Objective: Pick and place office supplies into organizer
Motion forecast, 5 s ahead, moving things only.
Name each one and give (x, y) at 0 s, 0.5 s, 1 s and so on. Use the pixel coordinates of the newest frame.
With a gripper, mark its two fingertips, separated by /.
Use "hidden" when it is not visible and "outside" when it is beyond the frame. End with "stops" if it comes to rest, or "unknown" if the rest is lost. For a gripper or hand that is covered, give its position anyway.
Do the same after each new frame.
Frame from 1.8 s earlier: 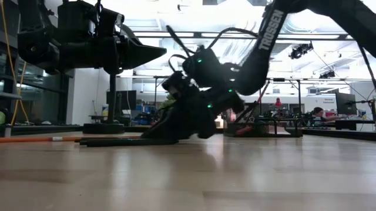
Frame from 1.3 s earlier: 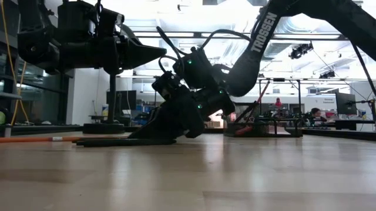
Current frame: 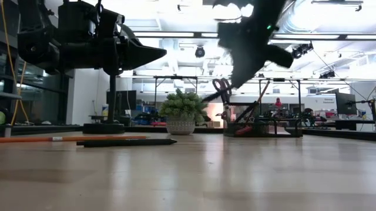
black pen: (218, 94) (233, 72) (241, 82) (242, 96) (245, 109) (246, 112) (246, 112) (246, 112) (246, 112) (246, 112) hidden
robot's right gripper: (234, 90)/(232, 89) (245, 63)/(244, 62) (250, 69)/(248, 68) (250, 86)/(248, 85) (252, 96)/(245, 92) (249, 87)/(241, 83) (242, 88)/(234, 85) (209, 73)/(200, 75) (220, 95)/(213, 95) (200, 119)/(194, 118) (169, 136)/(164, 134)

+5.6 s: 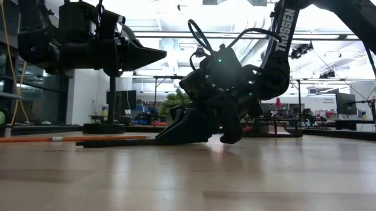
thick black pen: (126, 142) (148, 125) (184, 96) (224, 77) (241, 79) (245, 88) (245, 99) (244, 109) stops
robot's left gripper: (168, 55)/(167, 56) (168, 55)/(167, 56) (168, 55)/(167, 56) (168, 55)/(167, 56) (168, 55)/(167, 56) (168, 55)/(167, 56) (168, 55)/(167, 56) (168, 55)/(167, 56) (168, 55)/(167, 56) (168, 56)/(167, 57) (168, 66)/(166, 67)
robot's right gripper: (160, 149)/(159, 149) (165, 137)/(164, 137) (204, 86)/(203, 86) (243, 62)/(242, 61) (254, 67)/(252, 66) (259, 72)/(258, 71) (256, 84)/(254, 83) (252, 84)/(246, 79) (236, 80)/(230, 73) (208, 54)/(202, 54) (186, 96)/(181, 95)

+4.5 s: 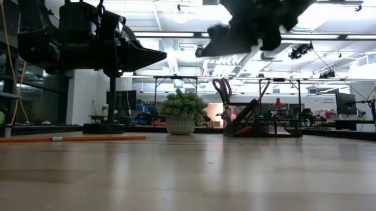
orange pencil: (23, 139) (23, 139) (23, 139) (23, 139) (23, 139) (23, 139) (23, 139) (23, 139) (23, 139) (75, 134) (86, 132)
robot's left gripper: (168, 56)/(167, 57) (168, 66)/(166, 67) (164, 85)/(165, 84) (156, 97)/(157, 97) (138, 97)/(139, 99) (121, 100)/(120, 101) (113, 102)/(112, 104) stops
robot's right gripper: (208, 54)/(202, 54) (186, 96)/(181, 95) (181, 96)/(178, 96) (181, 97)/(178, 97) (181, 103)/(178, 103) (162, 111)/(158, 112) (139, 128)/(138, 128) (146, 138)/(145, 137) (149, 142)/(148, 142) (154, 147)/(154, 147) (165, 136)/(165, 136)

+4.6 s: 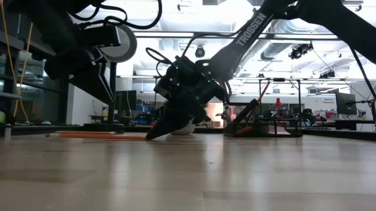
orange pencil: (102, 137) (106, 137) (110, 137) stops
robot's left gripper: (114, 101)/(112, 104) (113, 102)/(111, 104) (113, 102)/(111, 104) (98, 106)/(97, 109) (77, 118)/(76, 122) (73, 119)/(73, 121) (64, 134)/(64, 135) (67, 135)/(67, 136) (68, 135)/(68, 136) (68, 138)/(68, 139) (69, 137)/(69, 139)
robot's right gripper: (154, 148)/(154, 148) (173, 130)/(173, 130) (184, 91)/(184, 91) (189, 117)/(189, 117) (199, 128)/(199, 128) (196, 125)/(196, 125) (196, 123)/(196, 123) stops

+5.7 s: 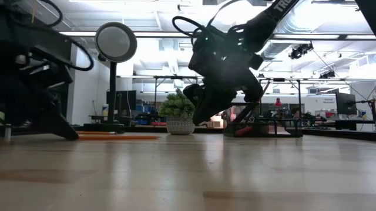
orange pencil: (113, 138) (127, 130) (180, 134) (232, 138) (281, 143) (312, 147) (322, 148) (324, 148) (327, 148) stops
robot's left gripper: (76, 139)/(76, 140) (96, 134)/(96, 135) (120, 105)/(120, 105) (163, 52)/(163, 52) (184, 47)/(184, 47) (212, 88)/(212, 88) (239, 103)/(243, 102) (261, 107)/(282, 105) (275, 138)/(300, 142) (268, 146)/(294, 150) (271, 143)/(295, 146)
robot's right gripper: (194, 122)/(194, 122) (211, 114)/(211, 114) (254, 45)/(254, 45) (277, 40)/(277, 40) (299, 57)/(299, 57) (334, 98)/(334, 98) (372, 91)/(372, 91) outside outside outside outside

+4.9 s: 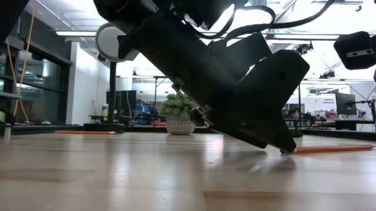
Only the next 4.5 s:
orange pencil: (327, 148) (327, 148) (341, 150) hidden hidden hidden hidden hidden hidden hidden
robot's left gripper: (270, 143)/(295, 147) (277, 141)/(297, 143) (312, 156)/(339, 162) (311, 156)/(335, 165) (309, 158)/(332, 168) (291, 167)/(308, 180) (286, 169)/(303, 182) (286, 168)/(303, 182) (286, 169)/(302, 183) (279, 170)/(293, 185)

